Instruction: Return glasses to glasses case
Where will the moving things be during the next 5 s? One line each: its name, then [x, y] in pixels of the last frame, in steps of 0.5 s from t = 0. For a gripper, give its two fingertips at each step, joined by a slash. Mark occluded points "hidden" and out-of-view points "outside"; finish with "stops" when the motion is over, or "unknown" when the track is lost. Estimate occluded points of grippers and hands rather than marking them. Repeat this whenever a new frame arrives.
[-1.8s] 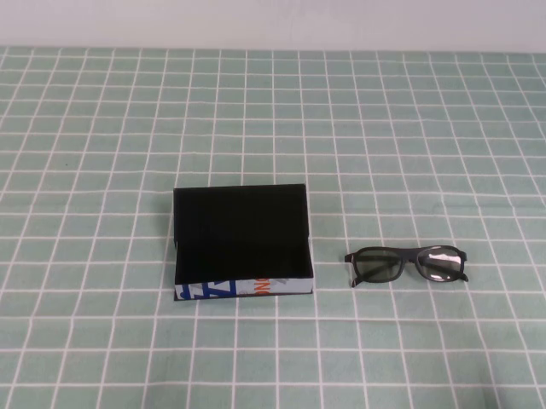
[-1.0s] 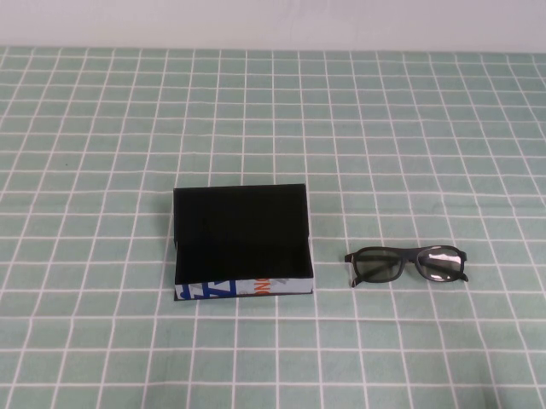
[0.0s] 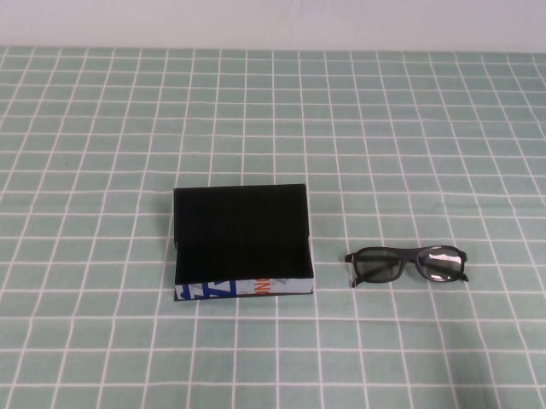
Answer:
black glasses: [407, 265] [407, 265] [407, 265] [407, 265] [407, 265] [407, 265] [407, 265] [408, 265] [413, 259] [393, 253] [329, 259]
robot's left gripper: outside outside outside outside outside [22, 204]/[22, 204] [101, 219]/[101, 219] [102, 223]/[102, 224] [102, 224]/[102, 224] [74, 206]/[74, 206] [70, 200]/[70, 200]
robot's right gripper: outside outside outside outside outside [425, 181]/[425, 180] [412, 260]/[414, 249] [397, 273]/[402, 248] [404, 269]/[405, 266] [368, 218]/[369, 216] [238, 235]/[238, 233]

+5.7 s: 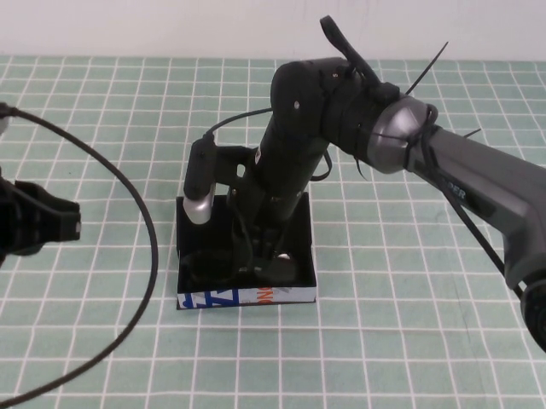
black glasses: [241, 268] [245, 273] [245, 273] [245, 277] [244, 280] [243, 274] hidden hidden hidden hidden hidden
black glasses case with printed side: [246, 251] [246, 251] [246, 251] [246, 254] [246, 256] [243, 254] [241, 267] [240, 279] stops
robot's left gripper: [73, 210]/[74, 210] [144, 282]/[144, 282] [207, 313]/[207, 313] [199, 316]/[199, 316] [205, 315]/[205, 315] [205, 316]/[205, 316] [204, 315]/[204, 315] [227, 318]/[227, 318] [121, 344]/[121, 344] outside outside
robot's right gripper: [240, 253]/[241, 240] [248, 170]/[249, 169] [274, 150]/[274, 150] [284, 197]/[284, 197] [276, 198]/[276, 198] [243, 213]/[243, 213] [246, 275]/[246, 275] [237, 202]/[237, 202] [306, 62]/[306, 62] [500, 70]/[500, 70] outside

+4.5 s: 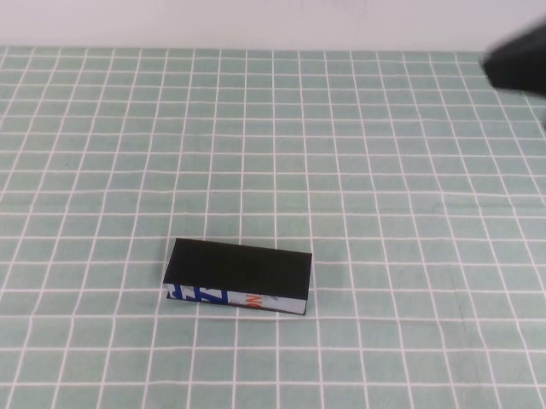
robot's right gripper: [500, 70]/[500, 70] outside outside outside outside outside outside outside outside outside outside

